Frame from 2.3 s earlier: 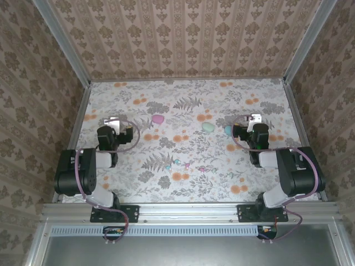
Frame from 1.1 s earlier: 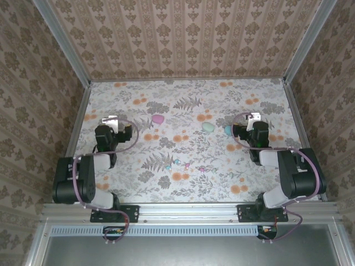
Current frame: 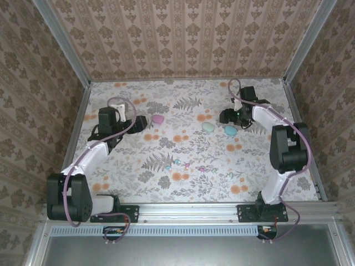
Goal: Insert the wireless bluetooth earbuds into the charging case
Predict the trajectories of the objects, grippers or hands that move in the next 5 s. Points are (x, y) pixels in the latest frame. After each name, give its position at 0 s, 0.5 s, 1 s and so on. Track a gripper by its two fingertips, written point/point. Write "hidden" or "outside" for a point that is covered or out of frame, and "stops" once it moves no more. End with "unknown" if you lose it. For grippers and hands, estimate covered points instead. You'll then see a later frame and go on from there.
mint green charging case: (208, 127) (208, 127) (208, 127) hidden hidden hidden (202, 118) (196, 117) (192, 116) stops
robot's left gripper: (128, 122)/(144, 119) (132, 120)/(148, 118) (132, 121)/(148, 119) (131, 120)/(148, 119) (131, 120)/(147, 119) (130, 121)/(147, 120) (134, 121)/(149, 120) (161, 106)/(172, 105) (178, 110)/(186, 109) (184, 110)/(191, 109) (188, 112)/(192, 111)
robot's right gripper: (222, 120)/(234, 122) (222, 126)/(234, 127) (221, 129)/(234, 129) (203, 127)/(213, 121) (203, 133)/(211, 125) (205, 133)/(212, 127) (204, 132)/(209, 128) (193, 122)/(197, 116) (189, 121)/(193, 115) (189, 120)/(193, 114) (188, 119)/(192, 113)

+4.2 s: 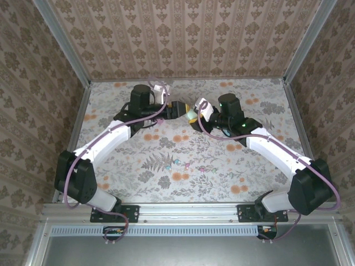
mint green charging case: (192, 115) (192, 114) (191, 114) (187, 107) (178, 99) (176, 97) (177, 96) (177, 96) (179, 97) (183, 100) (185, 105)
robot's left gripper: (181, 110)/(189, 109) (186, 110)/(191, 109) (188, 112)/(190, 111) (182, 105)/(184, 105) (175, 98)/(176, 96) (173, 97)/(174, 95) (174, 97)/(174, 94) (174, 97)/(174, 94) (173, 98)/(175, 94) (163, 99)/(170, 97) (157, 103)/(166, 112)
robot's right gripper: (189, 121)/(193, 114) (189, 120)/(193, 113) (187, 119)/(192, 113) (189, 121)/(198, 109) (197, 114)/(208, 103) (188, 113)/(196, 99) (177, 104)/(183, 92) (175, 102)/(180, 91) (176, 101)/(179, 94) (182, 105)/(184, 99) (185, 111)/(187, 105)

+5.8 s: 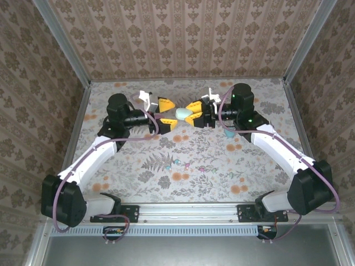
mint green charging case: (184, 114) (183, 112) (182, 111) (182, 111) (182, 110) (182, 109) (181, 106) (180, 104) stops
robot's left gripper: (175, 107)/(177, 122) (180, 110)/(181, 122) (181, 110)/(182, 119) (181, 110)/(182, 119) (180, 111)/(181, 117) (180, 108)/(181, 114) (178, 106)/(180, 111) (178, 105)/(180, 111) (179, 108)/(181, 113) (178, 109)/(180, 114) (175, 108)/(177, 113)
robot's right gripper: (186, 118)/(186, 111) (184, 116)/(185, 109) (184, 115)/(184, 108) (184, 115)/(184, 108) (184, 116)/(184, 108) (184, 116)/(187, 103) (188, 114)/(194, 106) (185, 108)/(191, 102) (186, 100)/(193, 95) (195, 94)/(204, 93) (230, 152)/(235, 155)

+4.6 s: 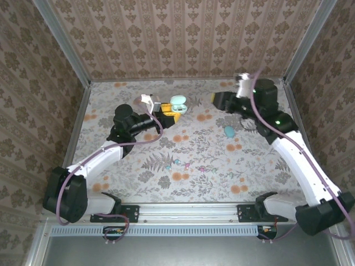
mint green earbud: (230, 175) (230, 175) (230, 175) (228, 175) (225, 173) (224, 171) (223, 171) (221, 170) (218, 169) (218, 168) (211, 152)
robot's right gripper: (212, 96)/(219, 97) (229, 163)/(235, 167) (228, 172)/(234, 177) (225, 170)/(231, 175) (220, 167)/(226, 171) (218, 162)/(223, 167) (217, 166)/(224, 170) (216, 166)/(221, 168) (215, 166)/(220, 168) (216, 166)/(219, 168) (210, 153)/(213, 154)

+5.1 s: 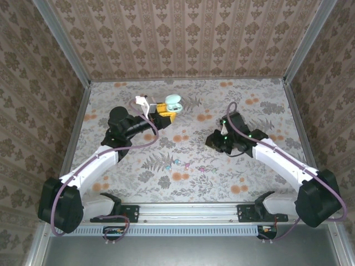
mint green charging case: (174, 104) (164, 98) (167, 101) (171, 105) (175, 108) stops
mint green earbud: (209, 147) (192, 125) (189, 118) (186, 112) (183, 112) (181, 112) stops
robot's left gripper: (172, 108)/(175, 113) (162, 102)/(166, 106) (163, 103)/(166, 108) (168, 107)/(171, 112) (172, 112)/(174, 117) stops
robot's right gripper: (206, 144)/(208, 145) (192, 121)/(193, 123) (190, 114)/(191, 116) (188, 109)/(189, 111) (184, 107)/(185, 108) (182, 110)/(183, 110) stops

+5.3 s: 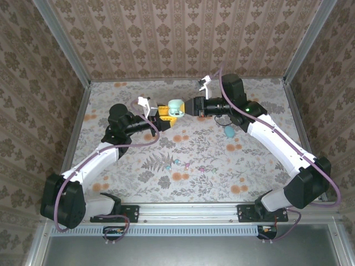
mint green earbud: (214, 171) (214, 171) (214, 171) (214, 171) (214, 171) (214, 171) (214, 171) (214, 171) (213, 171) (212, 168) (209, 161)
robot's right gripper: (180, 108)/(183, 109) (181, 108)/(183, 108) (184, 107)/(188, 108) (215, 142)/(221, 144) (212, 166)/(219, 169) (212, 170)/(218, 172) (210, 168)/(215, 170) (209, 169)/(214, 170) (210, 171)/(214, 171) (211, 171)/(214, 171) (204, 150)/(207, 151)

